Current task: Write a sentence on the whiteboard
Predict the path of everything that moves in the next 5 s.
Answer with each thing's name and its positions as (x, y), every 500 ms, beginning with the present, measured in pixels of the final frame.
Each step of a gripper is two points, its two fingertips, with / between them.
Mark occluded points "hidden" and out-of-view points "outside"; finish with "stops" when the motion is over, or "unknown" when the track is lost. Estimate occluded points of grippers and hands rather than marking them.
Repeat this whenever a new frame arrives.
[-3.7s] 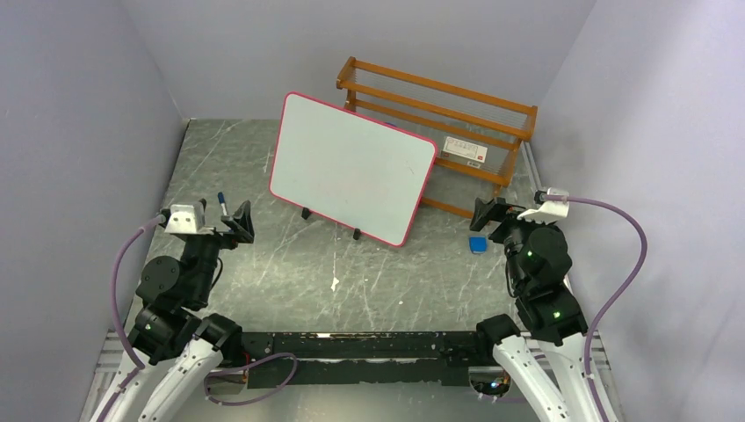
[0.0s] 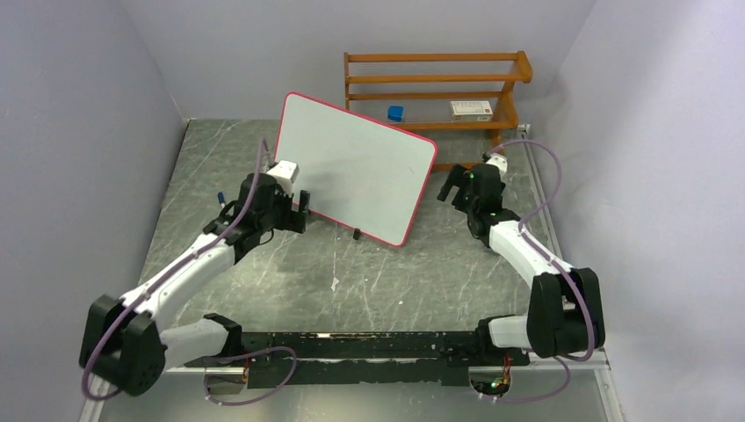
pink-framed whiteboard: (350, 169) (350, 169) (352, 169) (353, 175) (354, 191) (369, 203) (379, 208) stops
robot's left gripper: (275, 205)/(306, 214) (291, 209)/(309, 215) (302, 213)/(310, 216) (311, 223)/(314, 224) (317, 254)/(320, 254) (349, 267)/(353, 266) (355, 279)/(365, 278) (349, 270)/(380, 270) (295, 203)/(332, 200) (215, 167)/(251, 154) (205, 197)/(228, 188)
robot's right gripper: (443, 188)/(472, 200) (448, 182)/(480, 194) (453, 175)/(485, 189) (451, 175)/(484, 188) (460, 174)/(492, 190) (462, 174)/(494, 188) (459, 175)/(492, 188) (454, 176)/(487, 187) (456, 178)/(490, 188) (461, 181)/(493, 193) (463, 186)/(496, 198)

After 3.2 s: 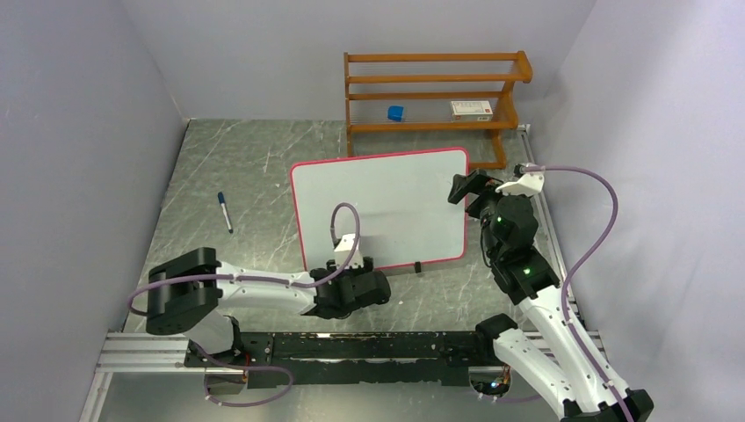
white marker pen: (225, 212) (225, 212) hidden (225, 212) (225, 212) (224, 214) (227, 213) (237, 186) (274, 165) (330, 161) (348, 166)
blue marker cap: (221, 198) (221, 198) hidden (221, 198) (221, 198) hidden hidden hidden (261, 146) (317, 142) (335, 147)
robot's left gripper: (352, 282)/(374, 281) (334, 243)/(370, 243) (250, 169)/(288, 159) (200, 182)/(232, 169) (214, 204)/(231, 199) (222, 210)/(225, 209) (228, 215)/(230, 214) (231, 185)/(232, 184) (280, 159)/(281, 158) (329, 156)/(329, 155) (347, 161)/(347, 159)
robot's right gripper: (457, 175)/(490, 187) (453, 178)/(486, 188) (459, 179)/(492, 189) (464, 182)/(497, 195) (462, 186)/(494, 198) (461, 187)/(494, 198) (450, 188)/(484, 194) (407, 193)/(437, 185) (372, 199)/(398, 181) (354, 190)/(378, 170) (345, 179)/(363, 168)

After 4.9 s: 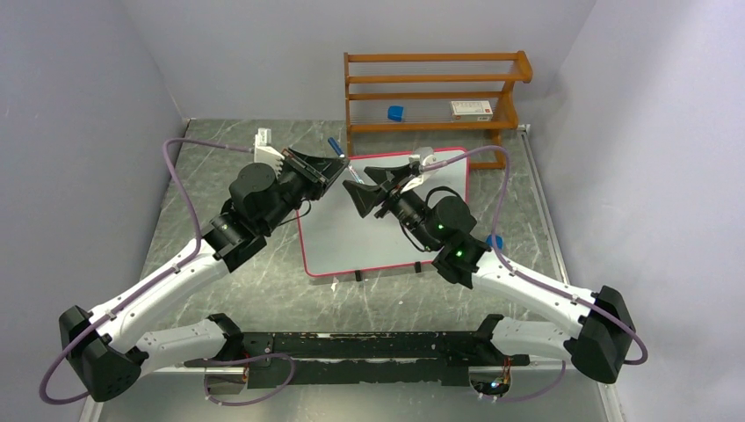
white marker pen: (348, 166) (352, 169) (350, 174) (366, 176) (367, 190) (362, 201) (360, 205) stops
blue marker cap: (335, 147) (336, 150) (331, 158) (348, 166) (348, 186) (343, 199) hidden hidden hidden hidden hidden
robot's left gripper: (346, 161)/(347, 159) (349, 164)/(349, 162) (331, 172)/(345, 162) (299, 152)/(332, 170) (327, 172)/(341, 205) (344, 187)/(348, 215) (347, 200)/(348, 210) (346, 210)/(346, 213) stops
robot's right gripper: (345, 180)/(364, 168) (354, 172)/(356, 171) (352, 180)/(353, 179) (380, 172)/(381, 171) (376, 193)/(376, 192) (370, 202)/(370, 201) (367, 203)/(368, 202) (365, 207)/(366, 204) stops

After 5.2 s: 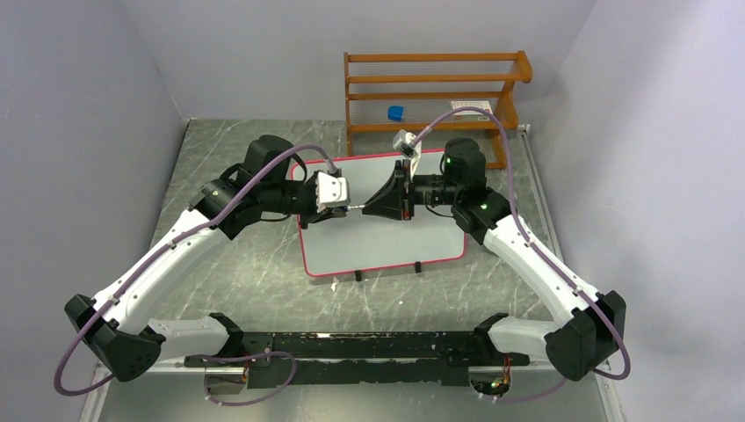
white marker pen: (356, 206) (370, 204) (379, 196) (387, 194) (389, 195) (391, 196) (389, 199) (388, 204) (386, 208) (382, 210) (378, 211)
robot's left gripper: (345, 210)/(345, 212) (331, 200)/(331, 203) (295, 177)/(297, 179) (250, 182)/(252, 182) (254, 220)/(257, 220) (251, 227)/(254, 227) (235, 215)/(265, 212) (250, 175)/(275, 174) (281, 160)/(290, 164) (301, 168)/(303, 171) (303, 176)/(303, 176)
robot's right gripper: (363, 209)/(363, 207) (377, 206)/(377, 203) (384, 198)/(386, 196) (391, 196)/(392, 194) (392, 198)/(394, 196) (393, 198)/(395, 196) (391, 201)/(393, 198) (390, 206)/(392, 204) (388, 209)/(389, 207) (383, 212)/(385, 210) (380, 214)/(381, 212)

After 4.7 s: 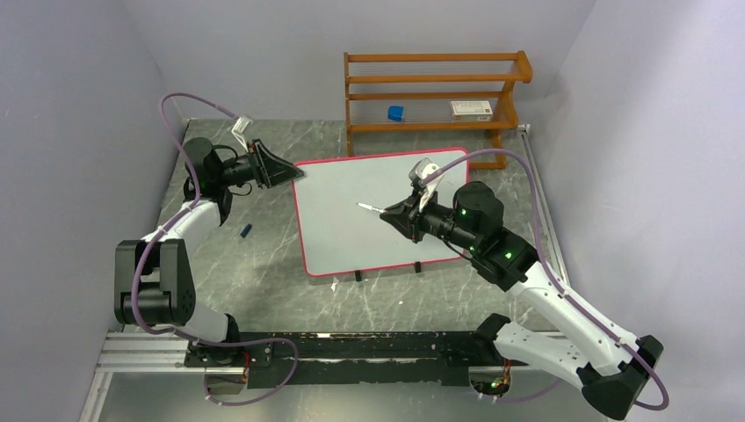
white marker pen: (381, 211) (376, 211) (362, 216) hidden hidden hidden hidden hidden hidden hidden hidden
robot's left gripper: (303, 172)/(304, 174) (304, 182)/(304, 182) (301, 193)/(301, 194) (299, 197)/(299, 198) stops
robot's right gripper: (382, 213)/(383, 211) (378, 214)/(380, 211) (361, 218)/(363, 216) (349, 222)/(351, 220) (328, 221)/(330, 219) (322, 218)/(324, 216) (319, 220)/(321, 218) (319, 220)/(321, 218) (319, 221)/(321, 219) (324, 227)/(326, 225) (327, 233)/(330, 231)

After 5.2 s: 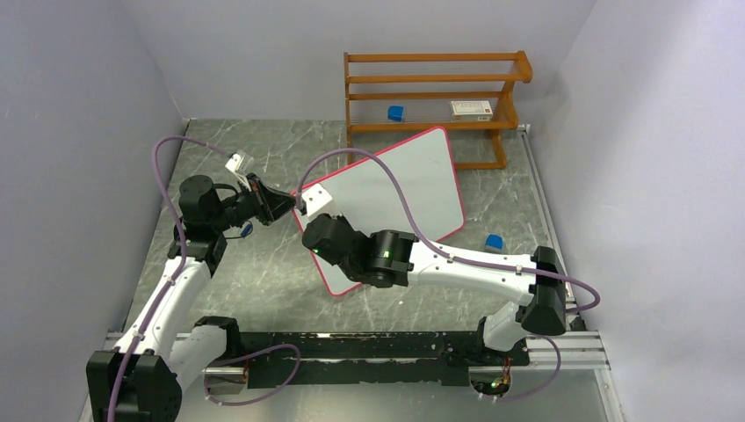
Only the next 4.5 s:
robot's right gripper: (328, 235)/(330, 233) (333, 225)/(336, 223) (329, 224)/(332, 222) (329, 222)/(332, 220) (328, 219)/(331, 217) (328, 220)/(330, 218) (327, 225)/(330, 224) (327, 230)/(330, 228) stops

